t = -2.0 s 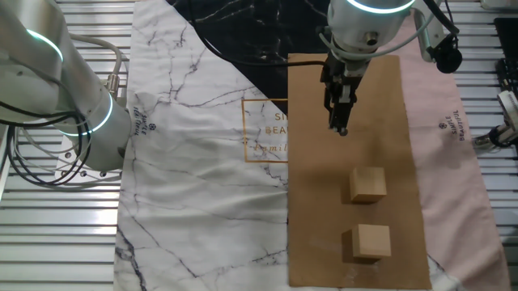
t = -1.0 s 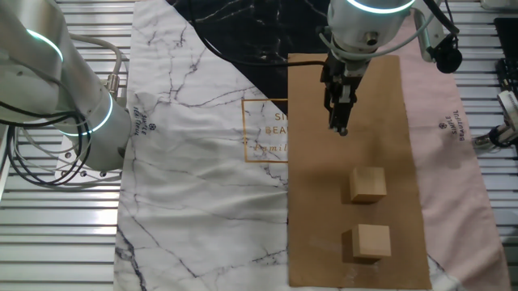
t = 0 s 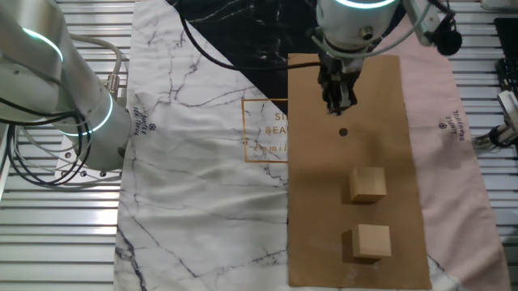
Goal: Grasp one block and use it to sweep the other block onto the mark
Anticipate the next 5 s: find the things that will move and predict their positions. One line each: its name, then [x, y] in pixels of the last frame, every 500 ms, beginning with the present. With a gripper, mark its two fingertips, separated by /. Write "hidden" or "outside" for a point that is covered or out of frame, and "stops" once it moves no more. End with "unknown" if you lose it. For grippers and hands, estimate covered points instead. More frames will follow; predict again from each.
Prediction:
gripper: [327, 97]/[331, 111] [328, 103]/[328, 103] [322, 89]/[322, 89] [322, 94]/[322, 94] [315, 100]/[315, 100] [315, 106]/[315, 106] [317, 106]/[317, 106] [317, 105]/[317, 105] [321, 138]/[321, 138] [319, 182]/[319, 182] [329, 208]/[329, 208]

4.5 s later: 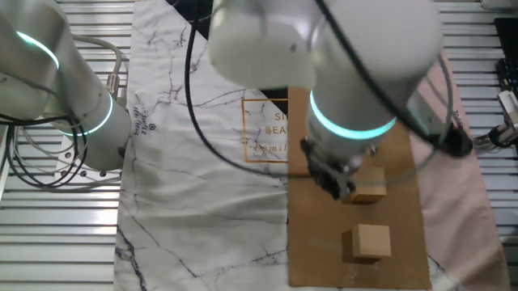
gripper: [319, 182]/[319, 182] [329, 208]/[329, 208] [354, 222]/[354, 222] [358, 222]/[358, 222] [358, 221]/[358, 221] [357, 221]/[357, 221] [357, 220]/[357, 220] [357, 221]/[357, 221] [356, 221]/[356, 221] [356, 222]/[356, 222] [355, 245]/[355, 245]

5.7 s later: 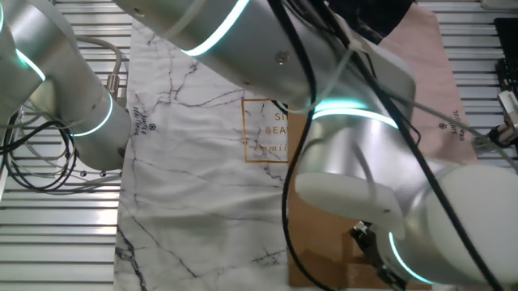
gripper: [369, 255]/[369, 255] [370, 251]/[370, 251] [374, 250]/[374, 250] [381, 242]/[381, 242] [383, 241]/[383, 241] [383, 239]/[383, 239] [383, 238]/[383, 238] [383, 239]/[383, 239] [380, 239]/[385, 239] [374, 237]/[391, 238] [364, 234]/[401, 237]

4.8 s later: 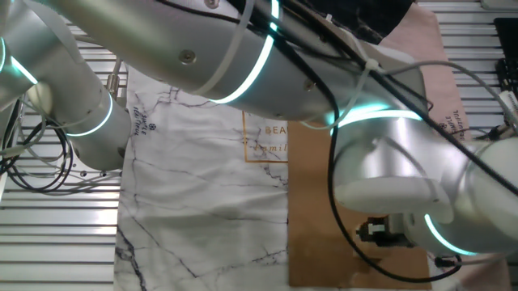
gripper: [371, 236]/[394, 237] [360, 233]/[407, 237] [356, 234]/[405, 240] [355, 236]/[395, 241] [353, 237]/[392, 242] [351, 238]/[390, 243] stops

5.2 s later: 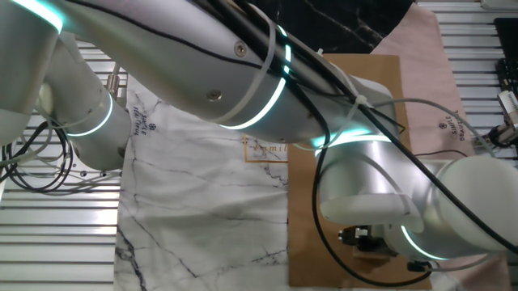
wooden block: [371, 242] [371, 242] [371, 242] [371, 242] [370, 241] [368, 241] [369, 241] [370, 241] [370, 237] [371, 234] [372, 229]
gripper: [350, 241]/[387, 247] [350, 241]/[387, 247] [350, 240]/[386, 247] [349, 239]/[386, 246] [350, 239]/[383, 246] [353, 239]/[380, 245] [352, 240]/[379, 245] [354, 238]/[380, 241] [354, 236]/[381, 239] [356, 233]/[383, 236] [357, 230]/[384, 233]

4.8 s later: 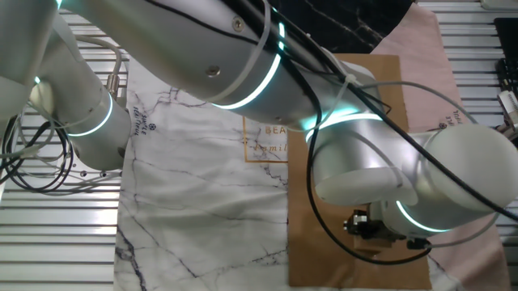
wooden block: [372, 231] [373, 226] [372, 223] [372, 219] [371, 215] [371, 213] [371, 213] [372, 210] [372, 207] stops
gripper: [356, 232]/[383, 235] [357, 228]/[384, 231] [357, 225]/[383, 229] [356, 221]/[382, 224] [356, 217]/[383, 220] [355, 215]/[382, 218] [356, 214]/[382, 217] [356, 212]/[383, 215] [357, 211]/[383, 213] stops

